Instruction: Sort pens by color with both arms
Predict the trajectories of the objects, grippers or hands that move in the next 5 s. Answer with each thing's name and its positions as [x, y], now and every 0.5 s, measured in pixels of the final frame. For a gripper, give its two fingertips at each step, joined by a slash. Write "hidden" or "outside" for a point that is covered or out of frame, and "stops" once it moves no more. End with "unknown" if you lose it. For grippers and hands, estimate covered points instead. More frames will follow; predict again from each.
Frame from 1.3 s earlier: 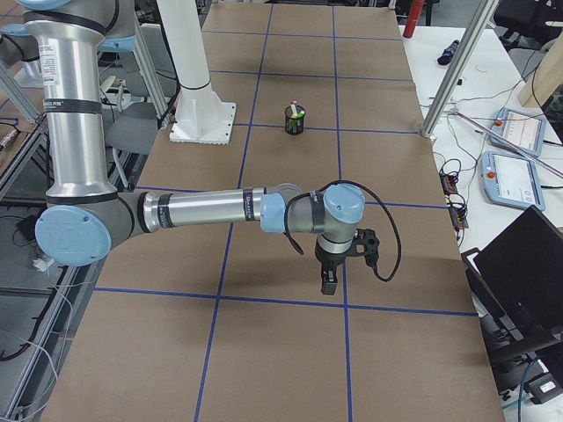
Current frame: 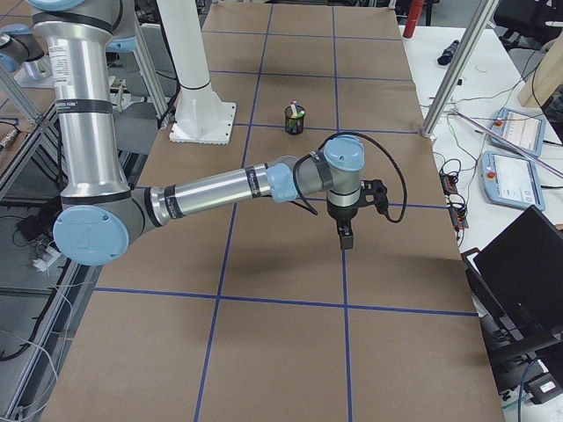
robot's left gripper: outside outside outside [328, 22]/[328, 24] [315, 57]/[315, 62] [305, 79]/[305, 86] [298, 92]/[297, 99] [295, 96]/[294, 102] [297, 101]/[296, 106] stops
robot's right gripper: [339, 221]/[344, 248] [342, 202]/[351, 227] [342, 184]/[349, 208] [339, 168]/[342, 190] [337, 166]/[340, 187] [337, 167]/[340, 189] [336, 168]/[339, 189] [336, 170]/[339, 191] stops

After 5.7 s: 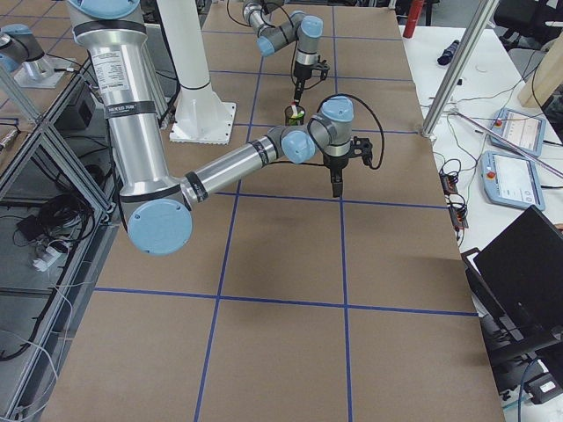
blue marker pen: [295, 117] [295, 117] [295, 117] [295, 117] [295, 117] [295, 117] [295, 117] [294, 116] [294, 115] [293, 109] [296, 98]
robot's left gripper: [296, 102]/[295, 106] [297, 102]/[295, 106] [295, 102]/[294, 106] [295, 102]/[293, 106] [295, 102]/[293, 106] [295, 102]/[293, 106] [295, 103]/[294, 106] [294, 103]/[294, 105] [294, 101]/[293, 103] [292, 94]/[292, 96] [294, 82]/[293, 84]

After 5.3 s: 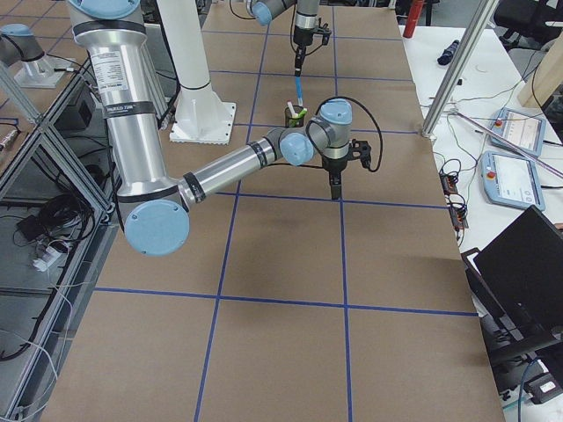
blue marker pen: [299, 91] [316, 88] [333, 86] [346, 95] [354, 115] [363, 135] [363, 144] [359, 148] stops
robot's left gripper: [298, 75]/[297, 76] [307, 64]/[307, 65] [323, 67]/[324, 68] [347, 83]/[348, 84] [361, 112]/[363, 113] [357, 129]/[359, 130] [349, 136]/[351, 138] [345, 133]/[350, 140] [344, 126]/[349, 135] [344, 105]/[347, 117] [347, 76]/[347, 87]
robot's right gripper: [332, 178]/[335, 198] [332, 178]/[335, 198] [332, 177]/[335, 198] [332, 177]/[335, 198] [331, 178]/[335, 198] [332, 179]/[335, 199] [331, 179]/[335, 200] [332, 179]/[335, 200] [332, 179]/[335, 199] [333, 175]/[336, 196] [338, 159]/[342, 179]

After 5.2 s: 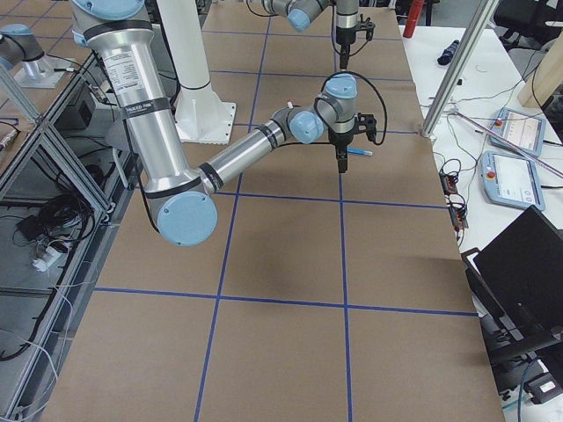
robot's left gripper: [345, 66]/[343, 76] [341, 45]/[336, 54] [336, 37]/[330, 44] [334, 33]/[327, 40] stops
robot's right gripper: [339, 151]/[342, 171] [336, 120]/[334, 139] [318, 89]/[310, 103] [316, 77]/[307, 87] [308, 86]/[302, 94] [300, 94]/[296, 101] [295, 97]/[291, 103] [293, 101]/[289, 106] [290, 103]/[287, 107] [289, 104]/[287, 106] [289, 100]/[287, 102]

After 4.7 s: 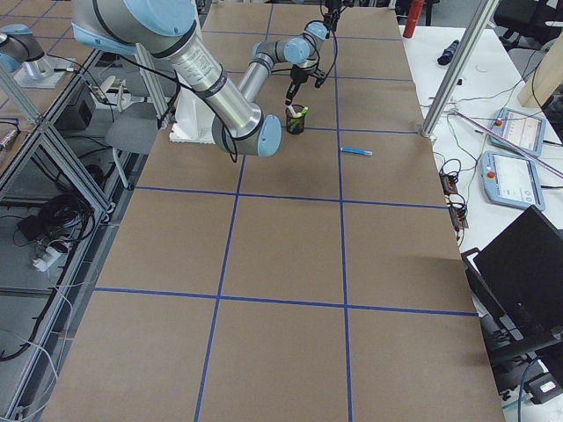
white marker with red cap: [296, 118] [306, 108] [316, 99] [331, 99] [352, 108] [367, 118] [369, 131] [368, 137] [365, 139] stops
robot's right gripper: [288, 103]/[287, 105] [290, 95]/[289, 97] [301, 84]/[300, 86] [316, 86]/[315, 88] [337, 95]/[337, 98] [356, 116]/[356, 118] [358, 129]/[358, 131] [353, 135]/[353, 137] [352, 135]/[352, 137] [350, 126]/[352, 135] [351, 114]/[353, 127]

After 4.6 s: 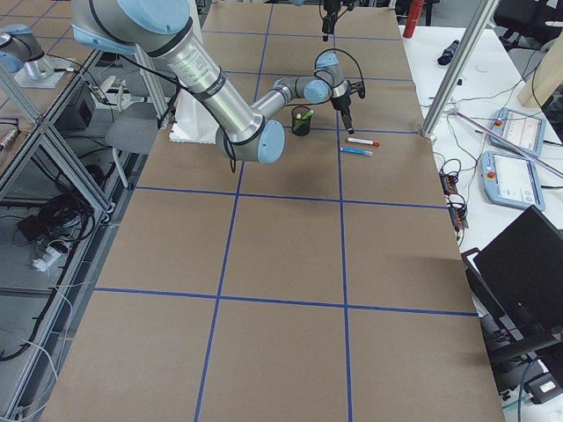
robot's left gripper: [330, 35]/[325, 41] [331, 34]/[326, 41] [328, 41]/[326, 47] [321, 61]/[321, 69] [319, 76]/[320, 86] [321, 91]/[322, 104] [322, 96]/[322, 111] [322, 100]/[320, 114] [318, 101]/[315, 114] stops
robot's right gripper: [350, 123]/[352, 134] [352, 112]/[354, 125] [357, 104]/[359, 119] [366, 111]/[369, 127] [373, 129]/[377, 147] [378, 142]/[384, 161] [379, 147]/[386, 167] stops

